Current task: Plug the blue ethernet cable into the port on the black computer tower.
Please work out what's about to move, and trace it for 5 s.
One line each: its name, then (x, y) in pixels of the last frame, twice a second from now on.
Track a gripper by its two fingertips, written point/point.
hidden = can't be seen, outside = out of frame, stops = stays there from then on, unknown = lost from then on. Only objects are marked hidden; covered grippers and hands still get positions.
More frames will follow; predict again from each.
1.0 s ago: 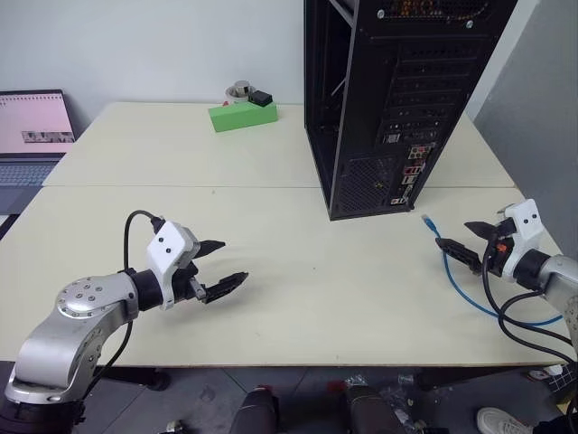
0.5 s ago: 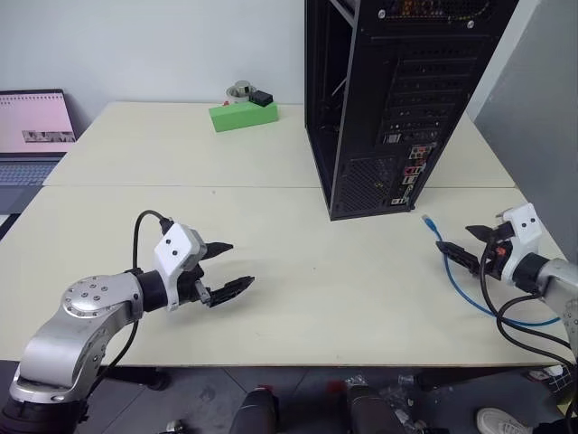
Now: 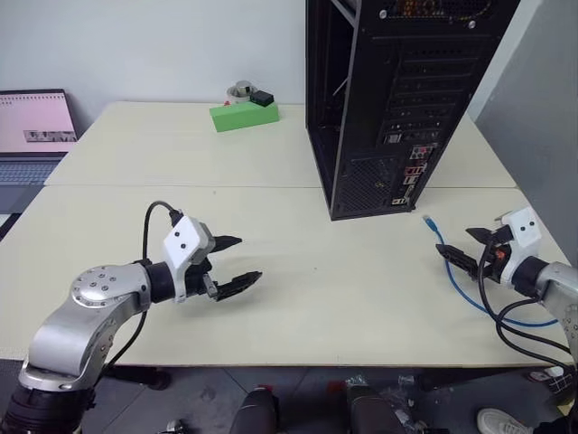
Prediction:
blue ethernet cable: (488, 294) (488, 294) (490, 294) (493, 294) (484, 293) (443, 291) (431, 291) (427, 293) (424, 295) (422, 292) (420, 288)
left gripper: (242, 240)/(263, 273) (257, 241)/(275, 275) (276, 238)/(293, 273) (295, 235)/(311, 272) (297, 235)/(312, 272) (303, 239)/(313, 278) (310, 247)/(316, 279) (314, 256)/(316, 276) (314, 263)/(314, 273) (319, 256)/(318, 266) (320, 248)/(316, 259)
right gripper: (465, 230)/(435, 245) (468, 233)/(437, 248) (454, 231)/(431, 241) (440, 229)/(426, 235) (424, 232)/(419, 236) (360, 242)/(357, 247) (340, 253)/(338, 259) (333, 260)/(331, 266) (328, 264)/(327, 271) (339, 248)/(332, 270) (339, 239)/(328, 266)

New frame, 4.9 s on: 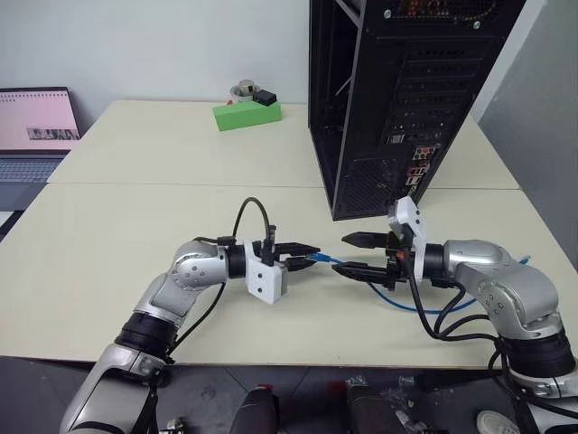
blue ethernet cable: (420, 289) (418, 283) (417, 282) (417, 282) (449, 276) (479, 269) (480, 262) (482, 260) (483, 258) (482, 256) (478, 252)
left gripper: (321, 250)/(317, 260) (318, 240)/(313, 251) (317, 238)/(313, 250) (316, 236)/(315, 250) (300, 216)/(316, 257) (331, 196)/(361, 222) (355, 187)/(391, 213) stops
right gripper: (341, 239)/(331, 267) (328, 240)/(316, 262) (321, 243)/(319, 250) (320, 241)/(318, 249) (377, 212)/(374, 217) (423, 187)/(419, 193) (422, 184)/(418, 190) (422, 182)/(418, 187) (423, 180)/(419, 184) (422, 178)/(417, 182) (416, 176)/(412, 180)

